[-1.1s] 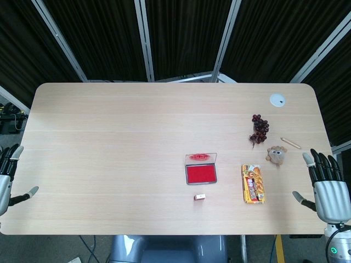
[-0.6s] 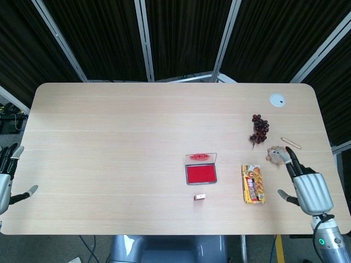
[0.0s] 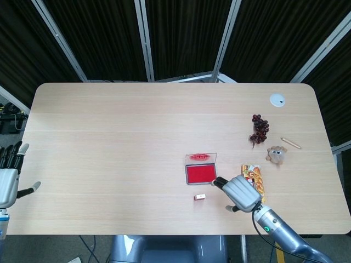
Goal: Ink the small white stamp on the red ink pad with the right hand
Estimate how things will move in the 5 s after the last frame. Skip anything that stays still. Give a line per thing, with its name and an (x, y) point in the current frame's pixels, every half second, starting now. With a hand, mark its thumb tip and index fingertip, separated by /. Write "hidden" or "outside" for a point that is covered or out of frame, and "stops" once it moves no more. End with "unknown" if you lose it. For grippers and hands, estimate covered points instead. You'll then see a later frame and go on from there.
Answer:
small white stamp: (200, 197) (200, 197) (200, 197) (200, 197) (200, 197) (201, 193) (204, 182) (208, 172) (203, 173) stops
right hand: (227, 207)/(212, 184) (213, 204)/(202, 187) (206, 204)/(197, 191) (203, 202)/(195, 191) (202, 201)/(197, 193) (202, 196)/(198, 189) (205, 184)/(202, 177) (208, 175)/(206, 167) (204, 176)/(201, 168) stops

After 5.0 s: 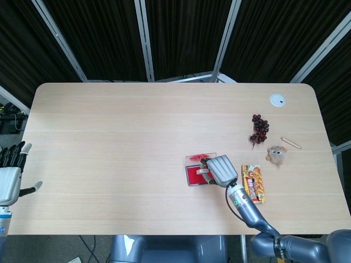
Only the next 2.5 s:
small white stamp: (203, 171) (204, 190) (206, 195) stops
right hand: (204, 174)/(201, 167) (207, 192)/(203, 186) (209, 197)/(205, 190) (210, 198)/(204, 188) (215, 194)/(209, 180) (237, 188)/(231, 157)

